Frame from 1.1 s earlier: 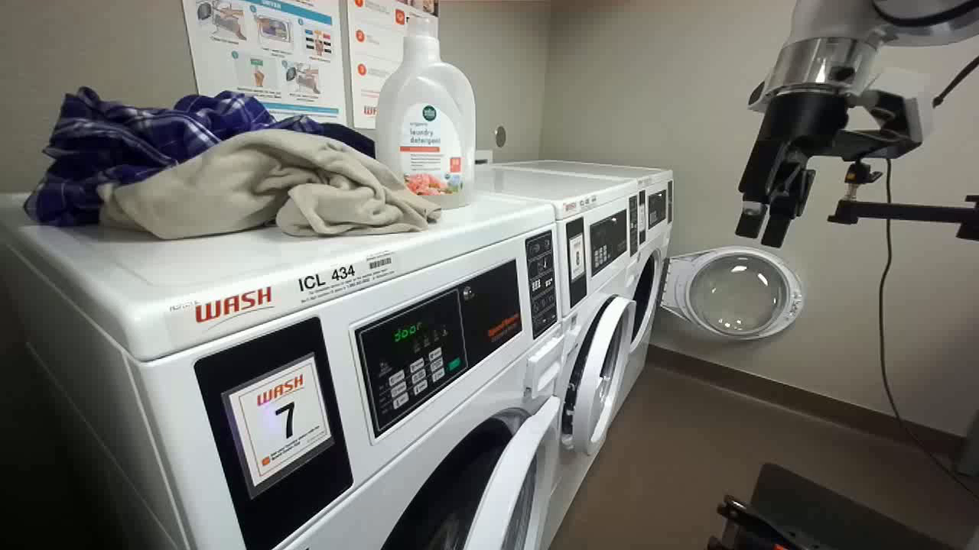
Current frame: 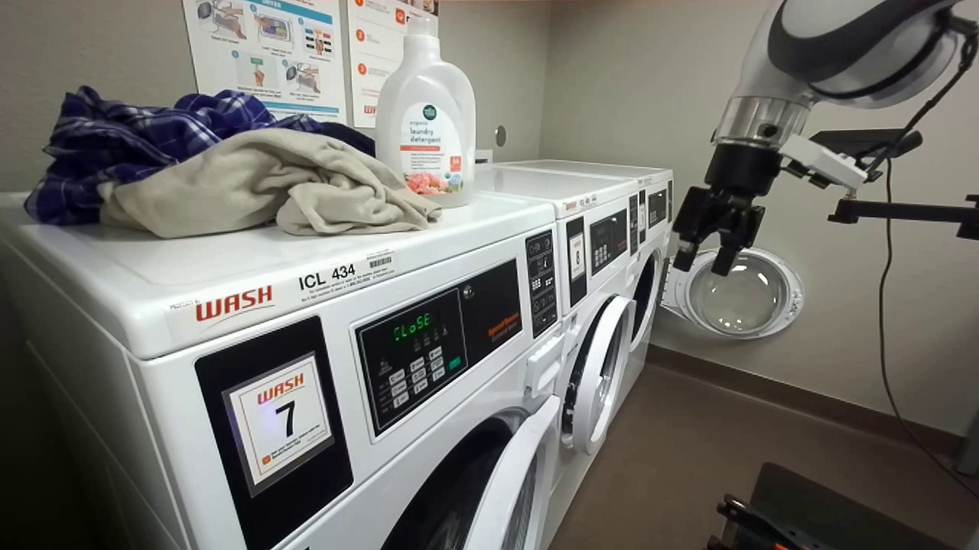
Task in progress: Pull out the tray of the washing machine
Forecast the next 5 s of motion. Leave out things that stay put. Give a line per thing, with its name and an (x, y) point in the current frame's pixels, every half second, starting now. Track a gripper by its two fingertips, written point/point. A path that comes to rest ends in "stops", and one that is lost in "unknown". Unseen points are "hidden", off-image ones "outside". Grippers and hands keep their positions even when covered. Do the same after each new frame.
gripper: (717, 274)/(682, 270) (659, 321)/(618, 314) (627, 342)/(585, 330) (605, 344)/(566, 330) (597, 355)/(559, 341) (593, 349)/(556, 335) (595, 355)/(558, 339) stops

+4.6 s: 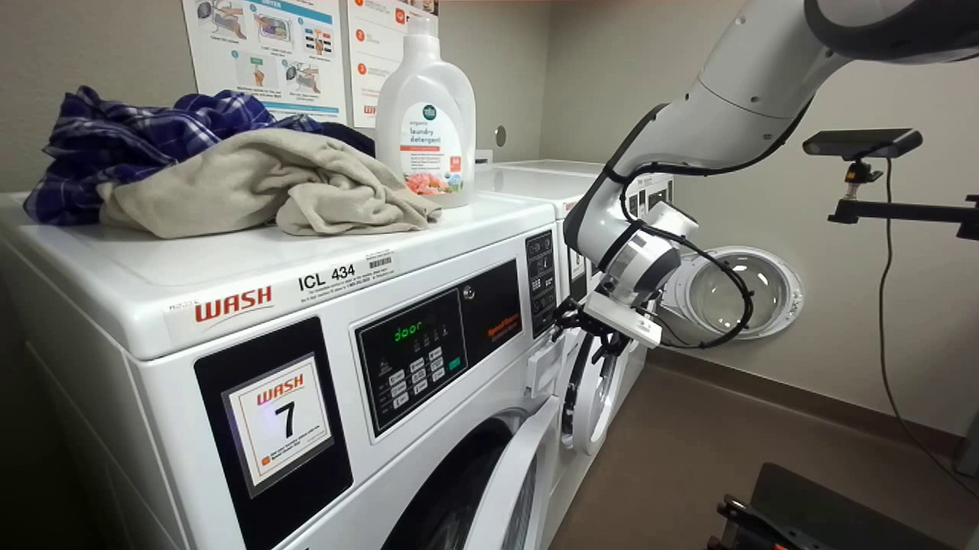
white detergent tray: (541, 362) (542, 362) (543, 362) (543, 362) (549, 364) (563, 367) stops
gripper: (593, 359)/(556, 340) (594, 360)/(558, 341) (595, 360)/(559, 341) (596, 360)/(559, 341) (606, 371)/(569, 352) (629, 384)/(589, 367) (632, 384)/(592, 368) (636, 382)/(594, 368) (638, 380)/(594, 367) (633, 364)/(590, 350) (624, 333)/(581, 319)

